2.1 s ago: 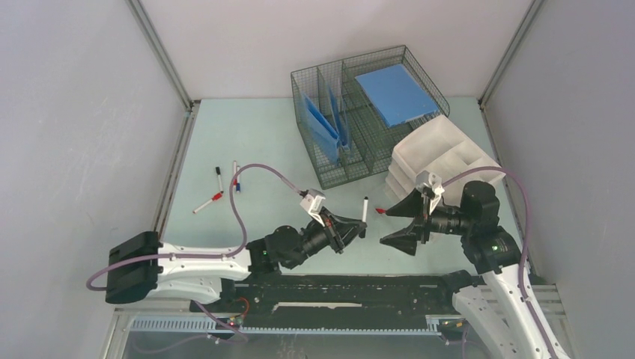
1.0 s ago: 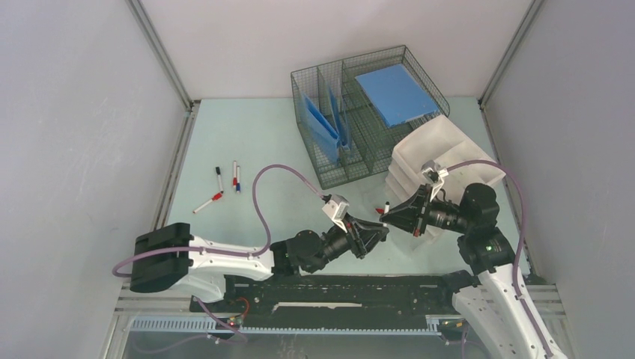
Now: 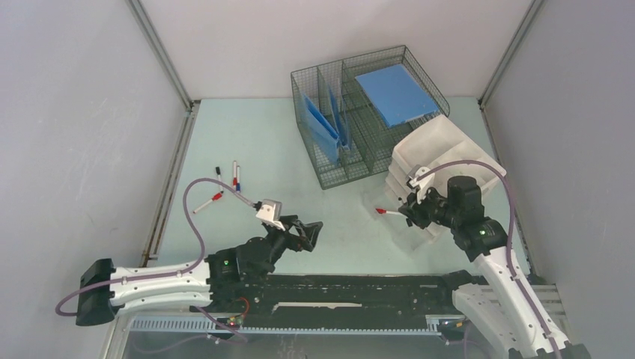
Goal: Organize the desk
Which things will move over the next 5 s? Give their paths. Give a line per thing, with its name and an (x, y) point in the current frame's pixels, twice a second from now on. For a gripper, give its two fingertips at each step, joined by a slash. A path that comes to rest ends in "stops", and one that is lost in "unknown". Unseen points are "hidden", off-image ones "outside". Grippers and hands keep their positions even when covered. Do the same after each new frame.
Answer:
white marker with black cap: (406, 213) (397, 222) (393, 225) stops
robot's left gripper: (298, 215)/(321, 221) (287, 214)/(308, 216) (264, 204)/(284, 197) (246, 184)/(257, 177) (240, 182)/(247, 178) (233, 179)/(241, 173) (233, 179)/(240, 174) (234, 188)/(242, 184) (236, 188)/(244, 185) (241, 188)/(245, 186) (241, 193)/(246, 191)
robot's right gripper: (400, 208)/(402, 206) (397, 213)/(407, 202) (393, 223)/(401, 208) stops

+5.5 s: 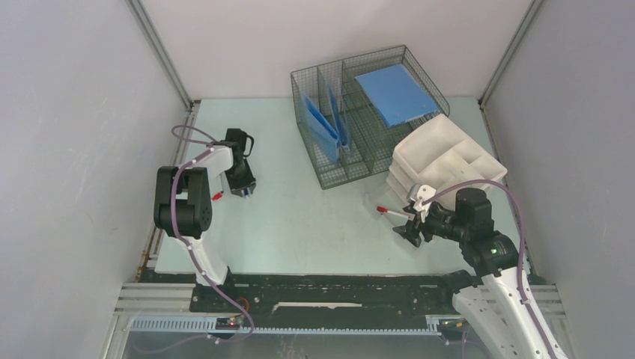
white marker with blue cap: (244, 182) (247, 183) (256, 177) (295, 186) (340, 199) (368, 201) (381, 201) (386, 203) (391, 205) (394, 210) (392, 213)
robot's left gripper: (243, 195)/(251, 192) (248, 194)/(250, 194) (257, 199)/(259, 198) (297, 206)/(298, 206) (342, 218)/(343, 219) (371, 214)/(372, 215) (384, 220)/(385, 221) (374, 214)/(392, 227) (320, 206)/(344, 218) (275, 199)/(297, 198) (269, 199)/(290, 195)
robot's right gripper: (393, 228)/(402, 209) (393, 228)/(402, 209) (392, 230)/(400, 211) (387, 242)/(392, 219) (385, 238)/(386, 214) (375, 218)/(379, 203) (376, 206)/(380, 198) (379, 204)/(379, 204) (386, 202)/(386, 202) (393, 207)/(393, 206) (391, 211)/(401, 200)

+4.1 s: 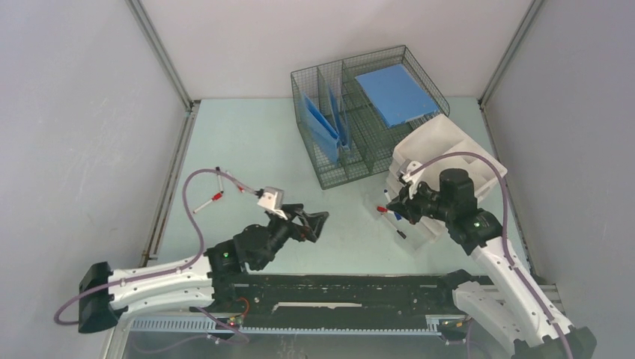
white marker with red cap and eraser: (235, 181) (235, 181) (235, 181) (235, 181) (235, 181) (235, 181) (235, 181) (235, 181) (237, 183) (247, 193) (286, 199)
robot's left gripper: (304, 204)/(327, 212) (274, 199)/(295, 198) (265, 198)/(285, 192) (241, 184)/(249, 177) (235, 181)/(240, 177) (231, 185)/(236, 181) (232, 186)/(237, 182) (234, 185)/(237, 183) (237, 185)/(237, 185) (251, 194)/(251, 194) (290, 201)/(290, 201)
robot's right gripper: (388, 204)/(388, 204) (395, 206)/(396, 205) (388, 216)/(398, 202) (388, 224)/(397, 207) (389, 223)/(398, 206) (389, 223)/(398, 205) (389, 223)/(399, 205) (389, 223)/(399, 205) (389, 224)/(399, 205) (388, 227)/(397, 208) (384, 237)/(390, 216)

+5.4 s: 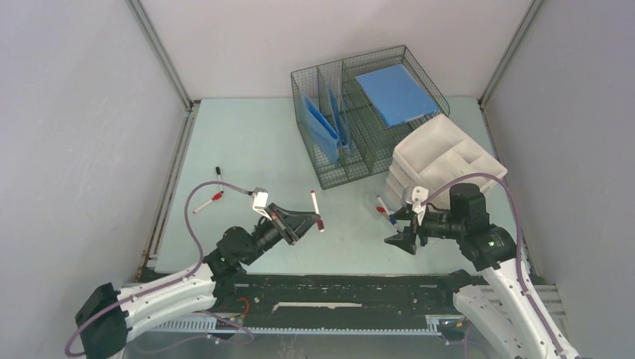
white marker with red cap and eraser: (317, 211) (352, 215) (377, 218) (388, 220) (391, 219) (397, 215) (397, 216) (390, 218) stops
robot's left gripper: (319, 215)/(319, 215) (355, 217)/(355, 217) (380, 222)/(380, 222) (389, 225)/(389, 225) (383, 221)/(395, 232) (335, 209)/(358, 222) (285, 203)/(310, 206) (263, 196)/(288, 192) (217, 189)/(233, 175) (209, 186)/(220, 175) (214, 187)/(223, 179)
robot's right gripper: (385, 239)/(390, 217) (382, 235)/(389, 215) (380, 222)/(390, 205) (383, 211)/(389, 203) (384, 210)/(384, 210) (391, 207)/(391, 207) (399, 205)/(400, 203) (391, 218)/(403, 201) (385, 230)/(394, 209) stops

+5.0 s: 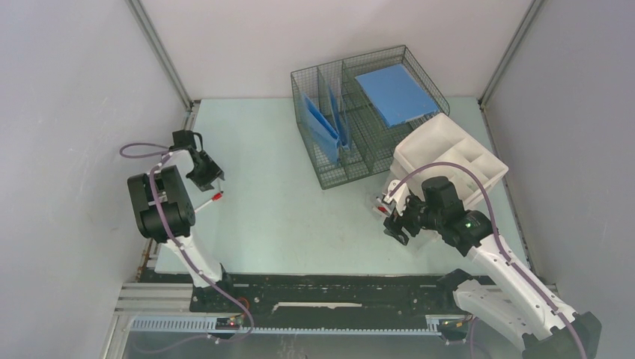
white marker with black cap: (219, 178) (219, 178) (224, 180) (242, 179) (286, 184) (314, 188) (339, 188) (352, 189) (357, 190) (362, 192) (371, 198)
robot's left gripper: (214, 187)/(223, 179) (219, 185)/(223, 182) (223, 184)/(223, 184) (244, 184)/(244, 184) (291, 189)/(291, 189) (319, 194)/(319, 194) (347, 193)/(347, 193) (359, 194)/(359, 194) (359, 192)/(360, 192) (339, 185)/(352, 192) (292, 190)/(314, 193)
robot's right gripper: (385, 231)/(394, 210) (385, 231)/(394, 210) (385, 231)/(394, 210) (383, 234)/(391, 213) (378, 242)/(383, 219) (371, 236)/(371, 211) (356, 217)/(359, 200) (353, 208)/(356, 198) (355, 202)/(355, 202) (358, 203)/(358, 203) (380, 209)/(380, 209)

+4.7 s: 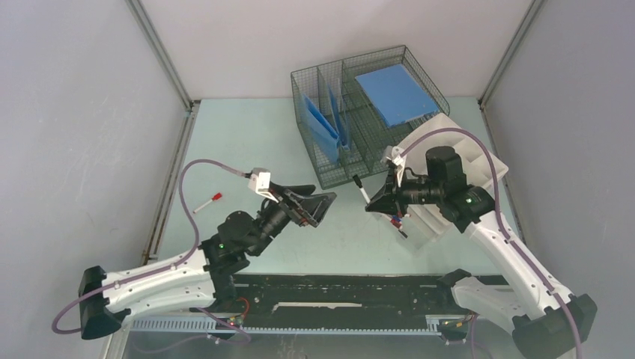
white marker with black cap: (364, 193) (377, 201) (386, 207) (387, 210) hidden hidden hidden hidden hidden hidden (387, 212)
white marker with red cap: (207, 202) (207, 202) (207, 202) (207, 202) hidden (207, 202) (207, 202) (208, 200) (209, 196) (222, 195) (251, 196)
robot's left gripper: (315, 185)/(334, 193) (274, 196)/(297, 194) (254, 202)/(275, 194) (243, 203)/(263, 192) (218, 217)/(232, 196) (203, 208)/(209, 185) (205, 207)/(211, 185) (207, 204)/(210, 190) (211, 196)/(211, 196) (217, 196)/(217, 196) (254, 198)/(254, 198)
robot's right gripper: (367, 205)/(367, 205) (391, 214)/(391, 214) (401, 215)/(401, 215) (396, 224)/(403, 212) (391, 227)/(397, 214) stops

